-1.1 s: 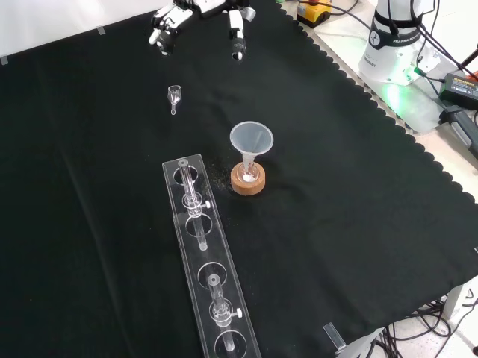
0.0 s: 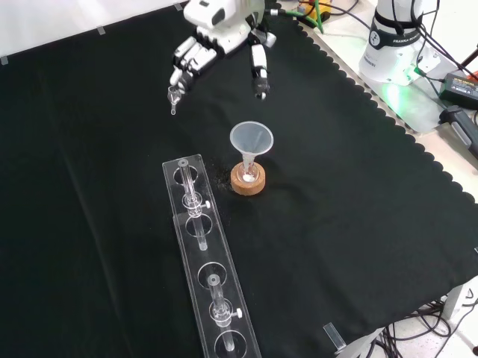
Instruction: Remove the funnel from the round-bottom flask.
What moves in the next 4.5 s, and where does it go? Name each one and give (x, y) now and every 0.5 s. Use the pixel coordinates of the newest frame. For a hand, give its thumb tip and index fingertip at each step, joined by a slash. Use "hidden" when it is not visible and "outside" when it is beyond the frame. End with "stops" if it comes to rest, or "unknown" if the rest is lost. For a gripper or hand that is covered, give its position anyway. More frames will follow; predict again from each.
translucent plastic funnel: (251, 143) (251, 143) (251, 143) (251, 143) (251, 143) (253, 145) (255, 146) (251, 140) (239, 119) (230, 98)
white five-fingered robot hand: (262, 97)/(178, 95) (276, 114)/(194, 118) (289, 131)/(211, 141) (288, 147)/(212, 146) (287, 163)/(214, 151) (272, 161)/(218, 148) (264, 160)/(221, 145) (260, 157)/(218, 140) (249, 139)/(204, 118) (242, 121)/(193, 95)

